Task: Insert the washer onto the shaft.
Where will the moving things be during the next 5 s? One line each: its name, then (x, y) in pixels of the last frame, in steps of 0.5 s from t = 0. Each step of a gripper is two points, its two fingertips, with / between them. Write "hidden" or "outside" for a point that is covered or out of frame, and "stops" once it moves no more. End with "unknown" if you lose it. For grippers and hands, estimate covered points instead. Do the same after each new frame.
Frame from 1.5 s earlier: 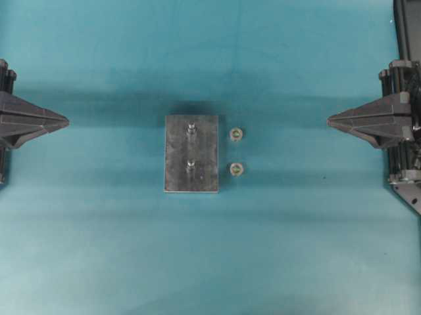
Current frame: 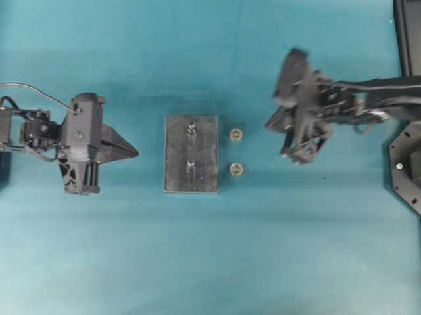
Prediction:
silver metal washer: (236, 135) (236, 135) (236, 135) (236, 135) (236, 135) (236, 135) (202, 130) (192, 127) stops
robot's left gripper: (140, 147)/(140, 148) (142, 147)/(142, 148) (146, 148)/(146, 150) (147, 149)/(147, 150) (147, 148)/(147, 150) (147, 150)/(147, 151) (148, 151)/(148, 153) (149, 153)/(149, 155) (150, 156)/(150, 157) (150, 160)/(150, 161) (150, 160)/(150, 162)
robot's right gripper: (270, 125)/(270, 122) (242, 146)/(250, 115) (230, 145)/(237, 116) (233, 147)/(240, 119) (234, 142)/(238, 124) (235, 137)/(238, 125) (199, 131)/(201, 116) (193, 127)/(194, 113) (191, 127)/(192, 113) (192, 127)/(193, 113) (190, 147)/(193, 120)

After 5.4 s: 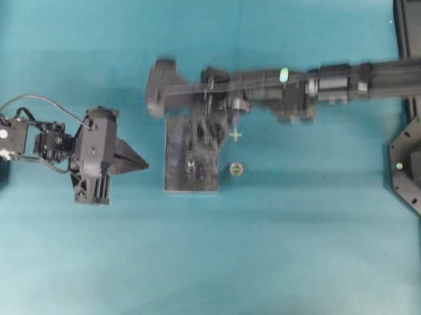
silver metal washer: (237, 169) (237, 169) (237, 169) (237, 169) (237, 169) (229, 165) (222, 160) (199, 157) (190, 163) stops
robot's right gripper: (189, 134)/(194, 107) (192, 147)/(196, 120) (235, 158)/(239, 132) (234, 180)/(238, 155) (236, 177)/(240, 154) (235, 174)/(237, 161) (227, 165)/(231, 151) (197, 161)/(201, 146) (190, 166)/(194, 152) (189, 166)/(193, 151) (187, 181)/(194, 151)

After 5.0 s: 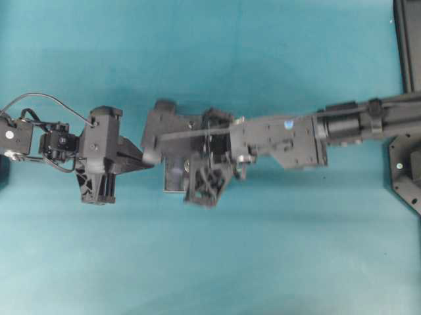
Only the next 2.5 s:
robot's right gripper: (187, 182)/(194, 152) (187, 166)/(195, 139) (186, 186)/(191, 158) (197, 171)/(203, 141) (218, 171)/(222, 141) (234, 178)/(237, 149)

